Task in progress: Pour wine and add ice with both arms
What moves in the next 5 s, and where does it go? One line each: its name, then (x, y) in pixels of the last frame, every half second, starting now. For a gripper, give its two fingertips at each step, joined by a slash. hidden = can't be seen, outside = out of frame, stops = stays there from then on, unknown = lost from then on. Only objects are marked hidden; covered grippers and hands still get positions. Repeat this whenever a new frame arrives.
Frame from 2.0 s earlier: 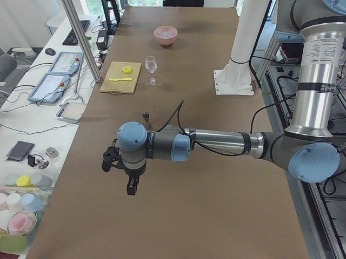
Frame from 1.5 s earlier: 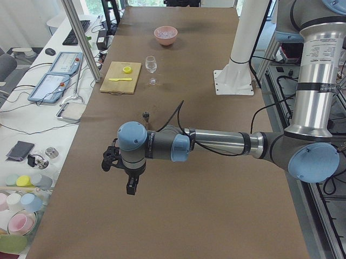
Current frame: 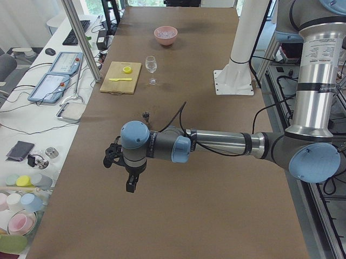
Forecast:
robot's left gripper: (133, 188)/(140, 168) (134, 190)/(140, 170) (131, 184)/(137, 164) (133, 146)/(136, 128) (149, 114)/(146, 100) (160, 109)/(155, 97) (165, 110)/(160, 99) (164, 116)/(158, 106) (161, 121)/(155, 112) (156, 123)/(150, 114) (150, 125)/(144, 116)

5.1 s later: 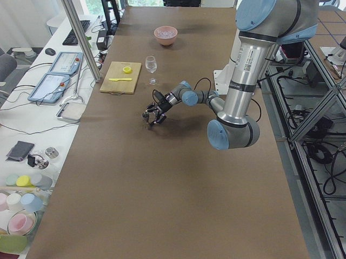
steel jigger: (146, 120) (146, 120) (146, 119) (139, 102) (132, 86) (137, 74) (144, 62) (152, 53) (159, 55) stops
robot's left gripper: (150, 125)/(144, 117) (148, 128)/(142, 120) (144, 125)/(142, 122) (136, 118)/(134, 115) (127, 91)/(126, 88) (125, 64)/(125, 61) (132, 55)/(133, 52) (147, 57)/(149, 55) (155, 59)/(157, 57) stops

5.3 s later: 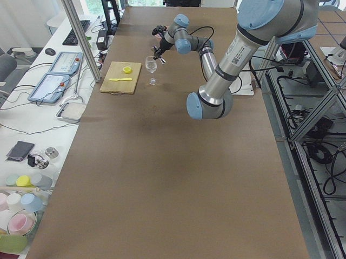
steel jigger: (158, 55) (158, 56) (159, 56) (159, 56) (160, 56) (158, 55) (157, 54) (155, 53) (151, 55) (143, 74) (135, 92)
robot's left gripper: (155, 60)/(157, 58) (154, 60)/(156, 60) (154, 63)/(157, 62) (155, 61)/(158, 61) (155, 58)/(158, 59) (153, 60)/(155, 60) (151, 59)/(154, 59) (150, 56)/(152, 56) (147, 61)/(149, 60) (136, 76)/(137, 74) (130, 99)/(130, 97)

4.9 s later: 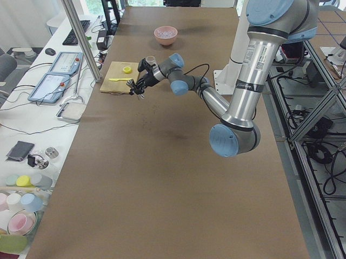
steel jigger: (136, 90) (134, 106) (132, 122) (132, 134) (136, 133) (139, 132) (142, 128) stops
robot's left gripper: (130, 95)/(131, 92) (127, 118)/(127, 115) (126, 134)/(126, 131) (126, 142)/(126, 138) (127, 144)/(126, 140) (135, 133)/(135, 129) (138, 129)/(138, 125) (138, 129)/(138, 125) (139, 132)/(139, 123) (140, 133)/(140, 121) (141, 132)/(141, 121)
robot's right gripper: (165, 6)/(166, 3) (165, 6)/(166, 3) (166, 10)/(165, 6) (168, 18)/(167, 13) stops

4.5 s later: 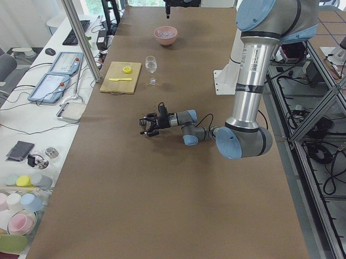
robot's left gripper: (140, 133)/(140, 121) (141, 132)/(141, 121) (142, 131)/(142, 119) (144, 125)/(144, 113) (151, 115)/(152, 104) (148, 118)/(151, 108) (133, 113)/(138, 103) (127, 111)/(132, 101) (125, 110)/(130, 99) (125, 109)/(130, 98) (124, 107)/(129, 96)
robot's right gripper: (168, 19)/(167, 14) (169, 19)/(168, 14) (168, 19)/(167, 14) (168, 19)/(167, 14) (169, 19)/(168, 14) (169, 21)/(168, 16) (169, 27)/(167, 21) (165, 36)/(161, 30) (164, 36)/(161, 29) (166, 34)/(163, 29) (166, 34)/(164, 31)

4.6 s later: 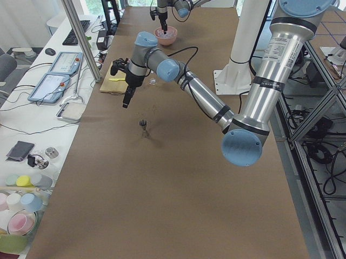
clear ice cube: (165, 35) (165, 35) (165, 35) (165, 34) (165, 34) (165, 33) (161, 32) (155, 29) (150, 32) (147, 39) (145, 48)
robot's left gripper: (125, 107)/(130, 97) (124, 107)/(129, 96) (124, 106)/(129, 95) (124, 106)/(128, 95) (124, 106)/(128, 95) (124, 106)/(129, 95) (124, 105)/(128, 94) (122, 107)/(127, 96) (116, 120)/(125, 109) (107, 142)/(120, 130) (103, 159)/(117, 145)
robot's right gripper: (166, 34)/(163, 29) (166, 34)/(164, 31) (166, 35)/(165, 31) (167, 35)/(165, 32) (167, 35)/(166, 32) (167, 35)/(166, 33) (161, 29)/(161, 27) (155, 27)/(155, 26) (153, 35)/(153, 33) (148, 40)/(148, 39) (146, 49)/(146, 48)

